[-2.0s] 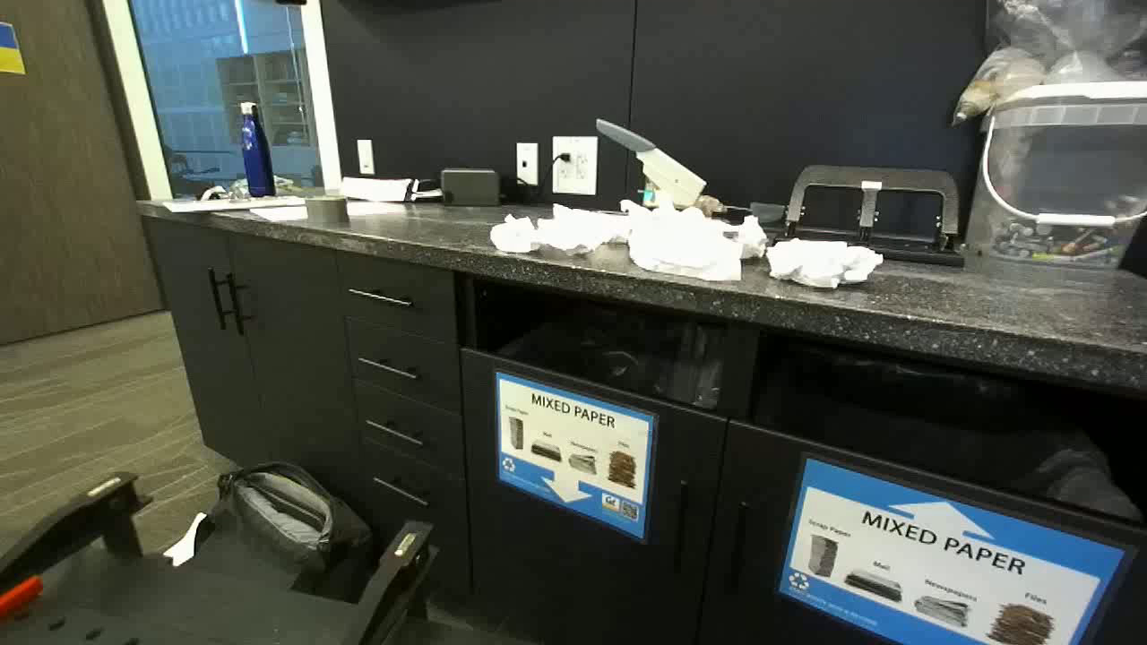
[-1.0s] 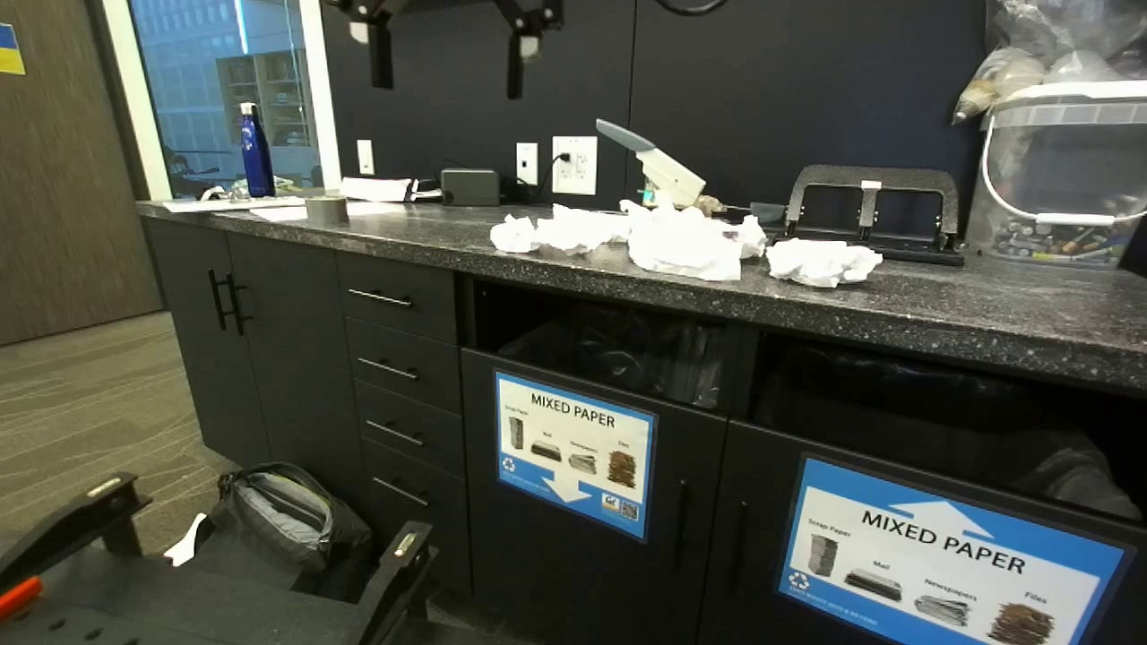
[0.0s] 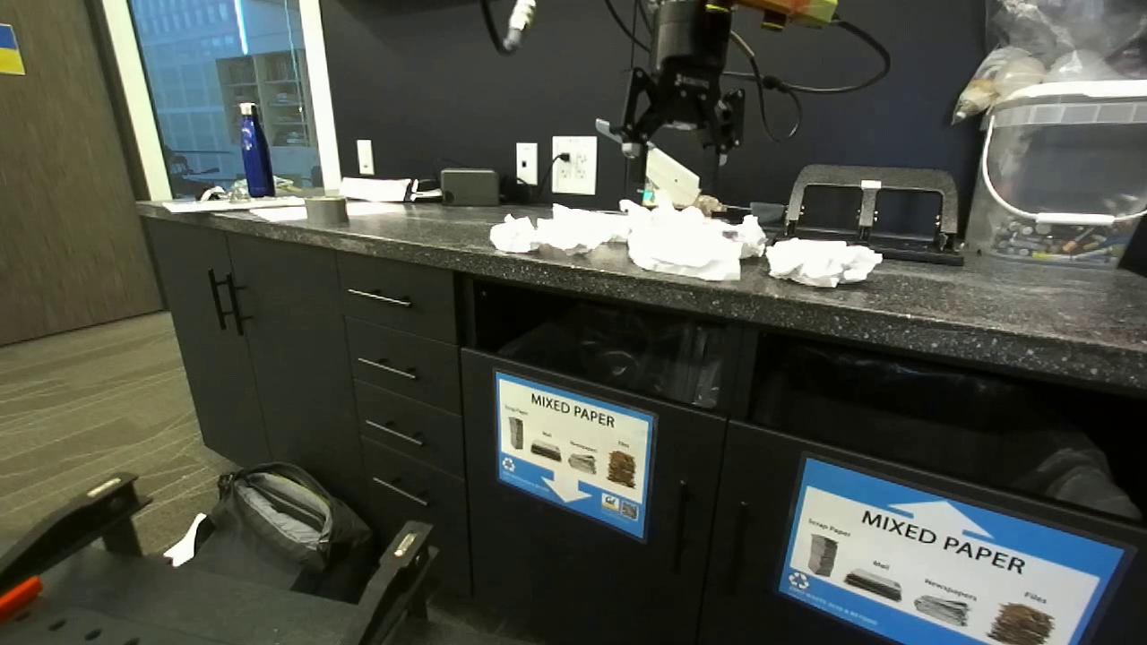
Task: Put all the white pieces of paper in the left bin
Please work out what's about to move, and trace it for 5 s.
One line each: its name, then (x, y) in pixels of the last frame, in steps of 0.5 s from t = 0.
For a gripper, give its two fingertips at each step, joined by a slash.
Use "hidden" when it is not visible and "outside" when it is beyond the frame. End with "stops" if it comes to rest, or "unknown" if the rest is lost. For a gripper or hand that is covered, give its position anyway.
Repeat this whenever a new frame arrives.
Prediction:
large crumpled white paper: (683, 244) (683, 244) (683, 244) (687, 247) (693, 249) (692, 251) (676, 256) (578, 289) (524, 312) (516, 340) (530, 364)
gripper: (708, 189)/(644, 184) (727, 228)/(680, 226) (713, 250)/(670, 248) (718, 258)/(674, 257) (718, 267)/(675, 267) (713, 271)/(690, 272) (683, 279)/(675, 278) (578, 321)/(568, 319) (489, 356)/(477, 353) (468, 397)/(457, 393) (483, 414)/(472, 411)

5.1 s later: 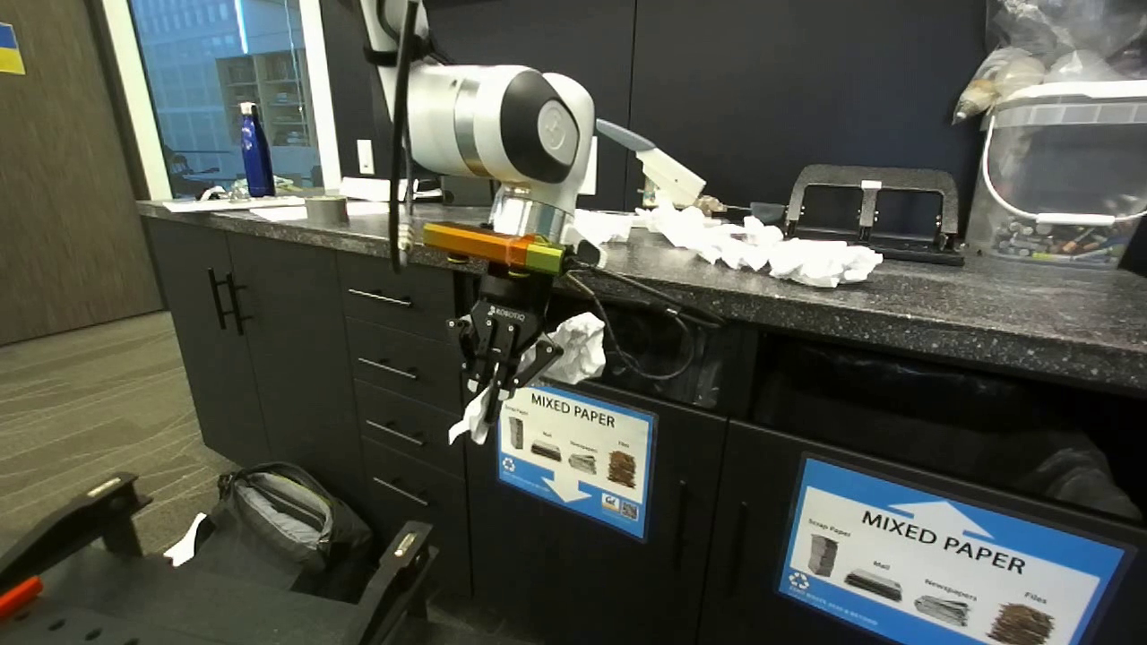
large crumpled white paper: (536, 367) (571, 358) (602, 339) (619, 337) (629, 342) (633, 344) hidden hidden hidden hidden hidden
gripper: (493, 419)/(481, 415) (536, 400)/(526, 397) (565, 357)/(557, 355) (567, 358)/(562, 356) (575, 345)/(570, 342) (583, 343)/(578, 340) (595, 354)/(571, 339) (600, 359)/(559, 335) (544, 331)/(498, 309) (602, 211)/(548, 196) (765, 138)/(691, 136)

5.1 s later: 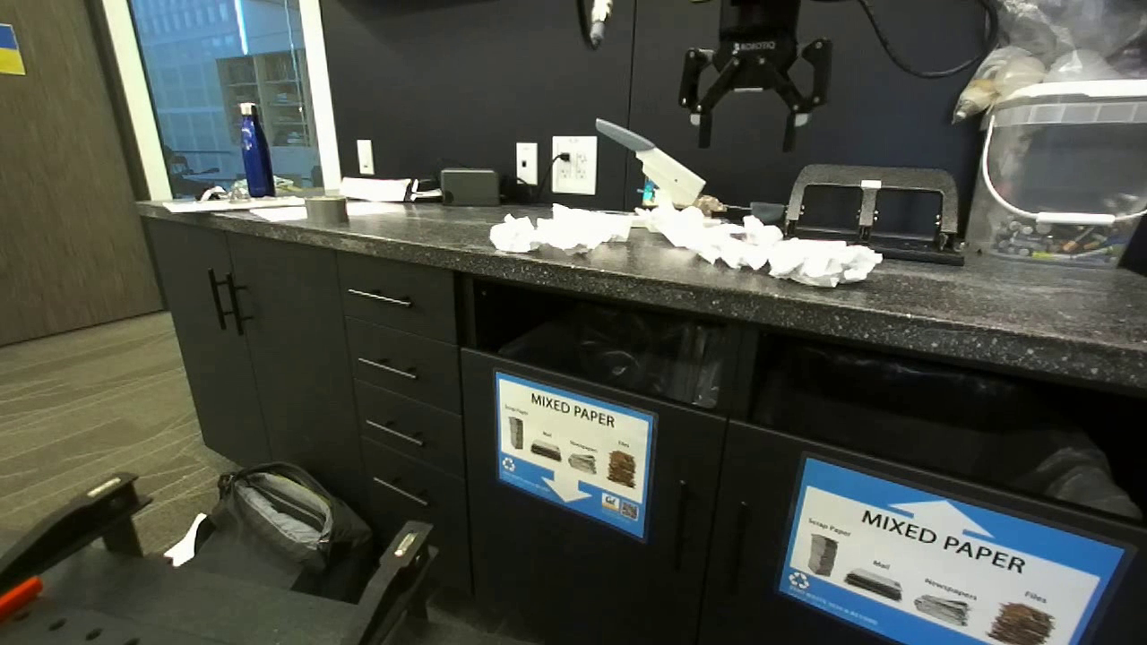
gripper: (790, 152)/(712, 151) (856, 221)/(775, 219) (881, 261)/(802, 261) (880, 232)/(805, 236) (869, 209)/(798, 213) (844, 203)/(784, 197) (830, 194)/(789, 181) (806, 207)/(785, 196) (797, 207)/(788, 200) (822, 236)/(816, 230) (817, 274)/(812, 266)

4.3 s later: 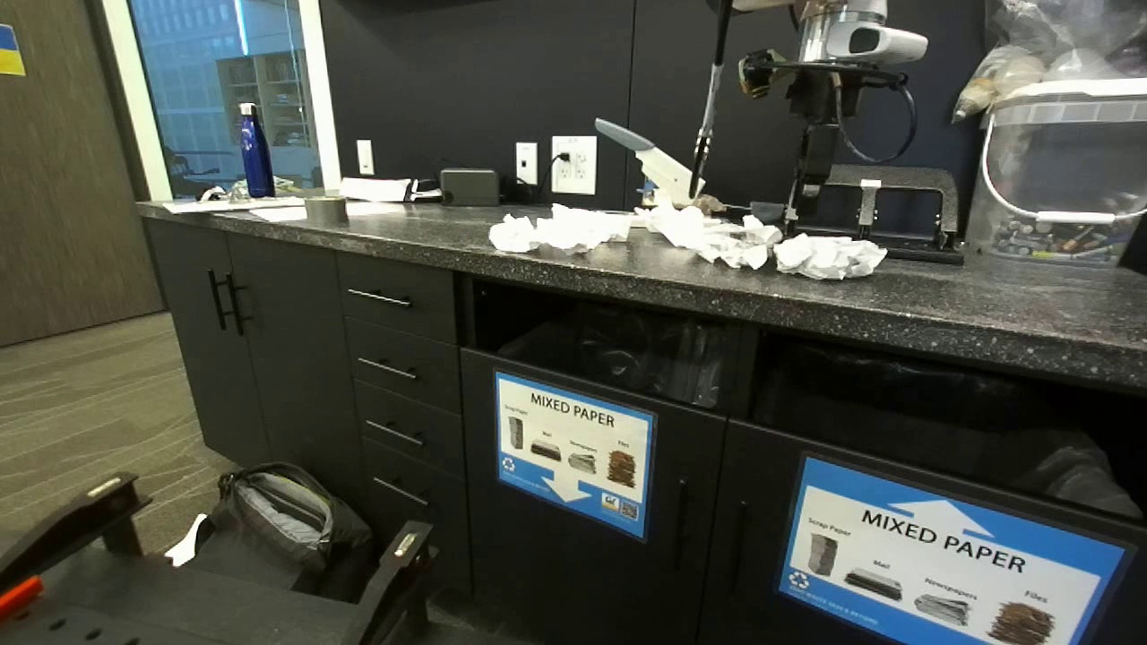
crumpled white paper: (828, 256) (825, 256) (821, 256) (810, 249) (764, 227) (697, 221) (644, 250) (592, 322) (552, 366) (532, 366) (522, 376)
gripper: (809, 217)/(803, 210) (820, 259)/(815, 252) (818, 279)/(813, 273) (818, 274)/(813, 272) (781, 241)/(772, 241) (712, 240)/(701, 238) (655, 276)/(642, 272) (595, 363)/(581, 358) (570, 394)/(558, 392) (551, 382)/(541, 380) (542, 382)/(533, 381)

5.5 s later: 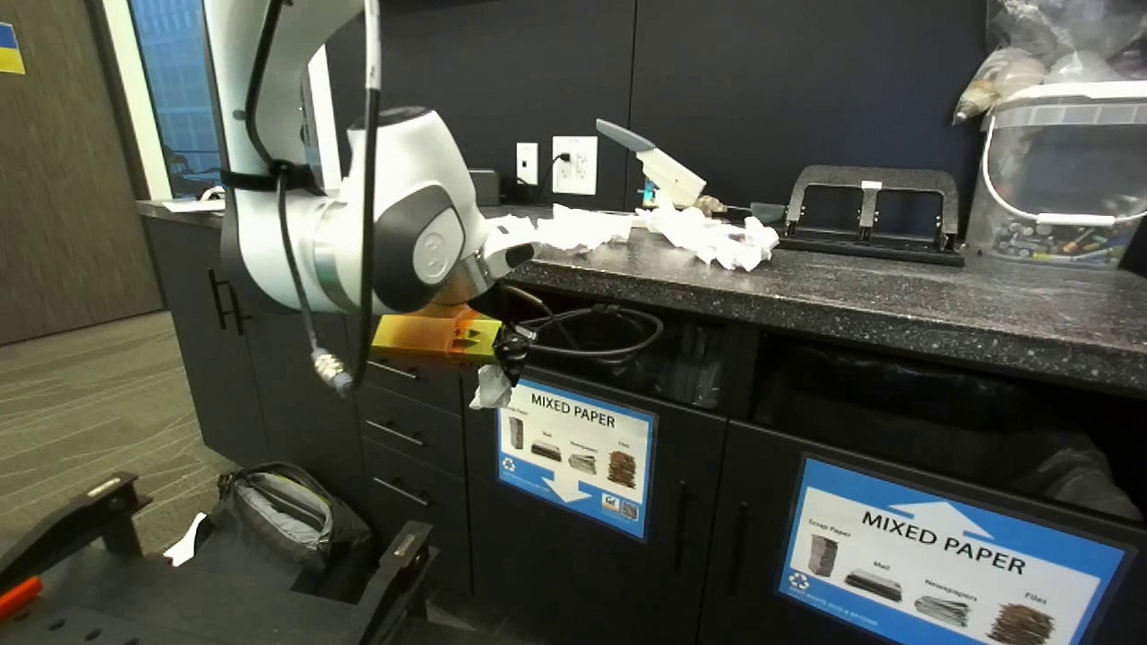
crumpled white paper: (495, 382) (506, 361) (518, 340) (554, 337) hidden hidden hidden hidden hidden hidden hidden
gripper: (512, 379)/(504, 378) (494, 363)/(487, 362) (528, 348)/(523, 346) (567, 344)/(560, 341) (592, 352)/(561, 340) (604, 359)/(560, 342) (563, 372)/(517, 356) (591, 276)/(539, 269) (688, 162)/(626, 173) (742, 198)/(678, 196) (748, 240)/(688, 233)

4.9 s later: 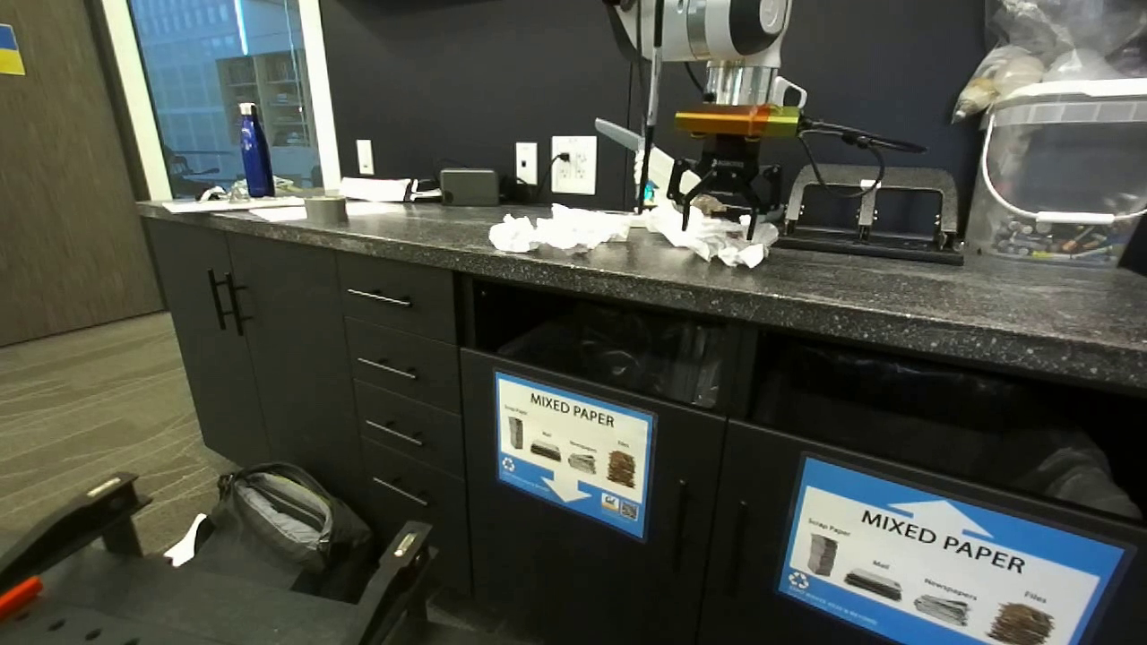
crumpled white paper: (733, 244) (730, 242) (727, 242) (727, 245) (704, 256) (708, 251) (709, 250) (686, 251) (634, 255) (600, 301) (581, 375)
gripper: (749, 239)/(689, 232) (741, 258)/(684, 252) (731, 257)/(703, 255) (723, 262)/(717, 261) (701, 274)/(694, 272) (703, 269)/(696, 268) (715, 258)/(708, 258) (677, 266)/(668, 265) (633, 266)/(624, 264) (554, 308)/(544, 305) (554, 395)/(544, 393)

